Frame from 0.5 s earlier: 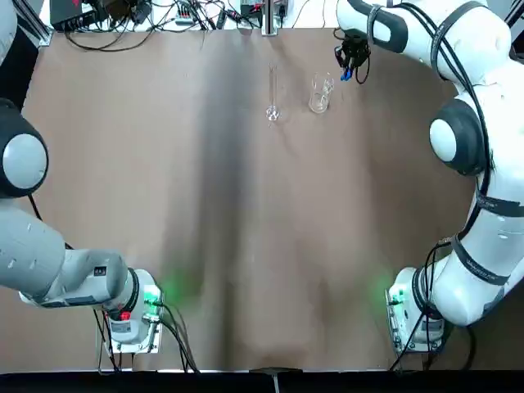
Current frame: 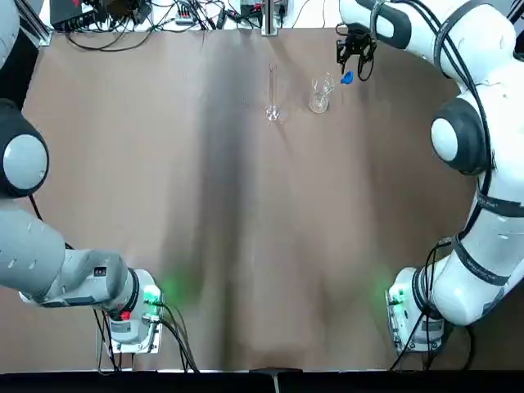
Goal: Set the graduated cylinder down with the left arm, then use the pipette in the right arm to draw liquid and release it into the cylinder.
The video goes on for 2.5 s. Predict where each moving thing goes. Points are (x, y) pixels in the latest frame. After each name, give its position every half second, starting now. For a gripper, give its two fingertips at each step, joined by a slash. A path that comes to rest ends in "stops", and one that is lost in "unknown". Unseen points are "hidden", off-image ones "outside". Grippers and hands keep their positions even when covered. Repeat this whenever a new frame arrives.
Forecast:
right black gripper: (342, 74)/(359, 73) (362, 54)/(381, 53) (378, 38)/(401, 37) (394, 32)/(420, 31) (417, 32)/(445, 34) (427, 29)/(457, 32)

